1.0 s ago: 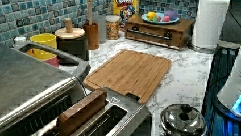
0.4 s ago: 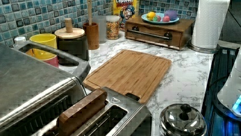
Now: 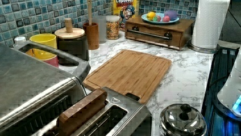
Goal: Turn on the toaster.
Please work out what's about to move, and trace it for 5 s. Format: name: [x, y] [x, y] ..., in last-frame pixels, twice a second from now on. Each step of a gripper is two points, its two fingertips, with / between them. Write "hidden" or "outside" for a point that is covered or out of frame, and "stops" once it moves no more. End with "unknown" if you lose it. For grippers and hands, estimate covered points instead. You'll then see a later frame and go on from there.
black robot gripper: outside [100, 10]/[102, 9] [110, 29]/[112, 29] [118, 39]/[120, 39] [129, 51]/[131, 50] [140, 63]/[142, 61] [151, 74]/[152, 73] [145, 77]/[146, 75] [139, 84]/[141, 82] [137, 91]/[138, 89] [137, 100]/[139, 98]

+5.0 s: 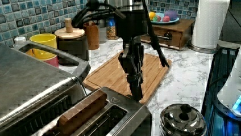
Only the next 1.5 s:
brown toy bread slice: [83, 116] [83, 123] [83, 126] [82, 129]
black robot gripper: [137, 100]/[139, 98] [135, 107]/[137, 105] [134, 109]/[136, 108] [132, 115]/[134, 113]

